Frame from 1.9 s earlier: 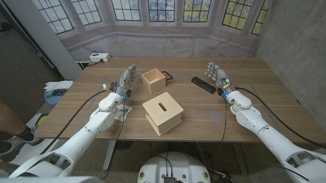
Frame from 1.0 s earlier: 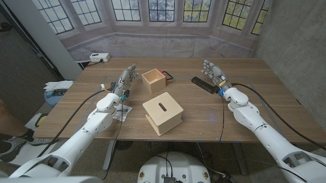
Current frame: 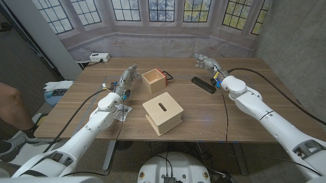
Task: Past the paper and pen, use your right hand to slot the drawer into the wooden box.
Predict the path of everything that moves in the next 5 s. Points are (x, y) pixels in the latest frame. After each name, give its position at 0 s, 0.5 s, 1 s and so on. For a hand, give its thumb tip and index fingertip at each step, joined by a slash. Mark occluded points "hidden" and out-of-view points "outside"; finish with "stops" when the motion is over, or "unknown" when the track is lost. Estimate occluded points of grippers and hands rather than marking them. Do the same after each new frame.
left robot hand: (136, 64)/(137, 69) (136, 64)/(137, 69) (135, 65)/(136, 70) (134, 65)/(135, 70) (133, 66)/(134, 70) (132, 66)/(133, 71) (131, 66)/(132, 71) (129, 66)/(131, 71) (129, 68)/(130, 72) stops
right robot hand: (196, 61)/(195, 55) (192, 62)/(188, 54) (188, 62)/(183, 54) (185, 62)/(179, 55) (183, 62)/(175, 56) (179, 63)/(171, 58) (176, 65)/(167, 60) (174, 67)/(164, 63) (172, 68)/(161, 66) (169, 70)/(159, 68) (167, 72)/(158, 70)

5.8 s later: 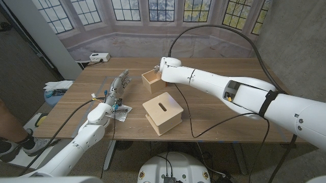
wooden drawer with red front and black handle: (155, 81) (155, 81) (155, 81) (155, 81) (154, 81) (154, 81) (155, 81) (155, 80) (157, 79) (159, 79) (161, 78)
left robot hand: (127, 70)/(129, 74) (128, 70)/(129, 75) (128, 71)/(130, 75) (129, 71)/(131, 75) (130, 72)/(132, 76) (131, 72)/(133, 76) (133, 72)/(134, 76) (133, 72)/(135, 76) (134, 72)/(135, 76) stops
right robot hand: (164, 74)/(155, 72) (162, 75)/(156, 72) (161, 76)/(160, 72) (160, 76)/(163, 73) (160, 77)/(164, 74) (159, 77)/(164, 74) (160, 77)/(165, 74) (161, 75)/(165, 73) (163, 75)/(167, 72) (165, 74)/(169, 71) (167, 73)/(171, 71)

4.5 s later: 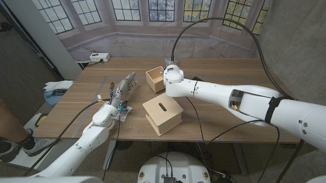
wooden drawer with red front and black handle: (159, 79) (161, 78) (166, 79) (170, 80) (175, 81) (180, 82) (184, 85) (187, 87) (189, 90) (189, 91) (190, 93)
left robot hand: (134, 72)/(136, 77) (136, 73)/(137, 77) (137, 73)/(138, 77) (138, 73)/(139, 78) (139, 73)/(140, 78) (139, 72)/(140, 77) (140, 71)/(141, 76) (141, 70)/(142, 75) (141, 74)/(142, 76) (142, 80)/(143, 79) (143, 86)/(144, 81)
right robot hand: (165, 74)/(169, 71) (167, 73)/(171, 71) (172, 73)/(176, 71) (177, 74)/(181, 71) (182, 74)/(186, 72) (187, 76)/(191, 74) (191, 79)/(195, 76) (195, 81)/(199, 78) (196, 83)/(200, 80) (196, 85)/(201, 82) (197, 87)/(201, 84)

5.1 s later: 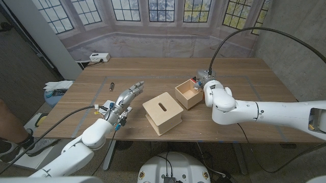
wooden drawer with red front and black handle: (190, 94) (189, 95) (189, 96) (189, 97) (190, 98) (191, 99) (191, 99) (190, 100) (190, 100) stops
left robot hand: (143, 87)/(144, 82) (141, 92)/(142, 85) (139, 98)/(140, 89) (138, 105)/(139, 94) (138, 113)/(139, 100) (138, 117)/(140, 103) (138, 120)/(140, 106) (138, 122)/(140, 109) (138, 124)/(141, 111) (140, 124)/(143, 112) (141, 125)/(145, 113)
right robot hand: (197, 87)/(201, 84) (196, 89)/(201, 86) (196, 90)/(200, 87) (197, 91)/(201, 88) (197, 92)/(202, 89) (197, 92)/(202, 89) (197, 93)/(201, 90) (197, 94)/(201, 91) stops

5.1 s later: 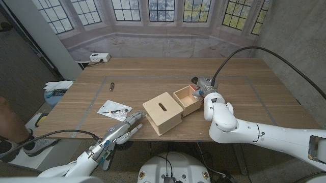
wooden drawer with red front and black handle: (187, 100) (186, 101) (184, 102) (183, 102) (182, 102) (181, 103) (180, 103) stops
wooden box with slotted top: (163, 113) (163, 113) (163, 113) (163, 113) (163, 112) (165, 112) (166, 111) (166, 110) stops
left robot hand: (142, 125)/(145, 113) (143, 125)/(146, 113) (144, 125)/(147, 113) (145, 124)/(148, 113) (145, 123)/(148, 112) (147, 122)/(150, 112) (149, 121)/(151, 111) (149, 120)/(152, 110) (149, 119)/(152, 109) stops
right robot hand: (195, 94)/(199, 91) (193, 95)/(197, 92) (191, 96)/(195, 93) (190, 96)/(194, 93) (189, 96)/(193, 93) (187, 97)/(192, 94) (185, 97)/(191, 94) (184, 96)/(190, 94) (184, 95)/(190, 93) (183, 93)/(190, 92) (183, 91)/(190, 90)

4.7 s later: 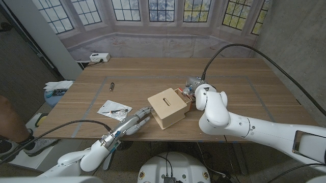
left robot hand: (150, 117)/(152, 108) (150, 117)/(153, 107) (151, 117)/(153, 107) (150, 117)/(152, 107) (149, 116)/(152, 107) (150, 116)/(152, 107) (150, 115)/(152, 106) (150, 114)/(153, 104) (152, 112)/(154, 103) stops
right robot hand: (183, 93)/(190, 91) (183, 89)/(190, 89) (184, 85)/(191, 89) (185, 85)/(192, 91) (183, 86)/(191, 93) (182, 87)/(190, 94) (180, 87)/(188, 95) (177, 89)/(186, 96) stops

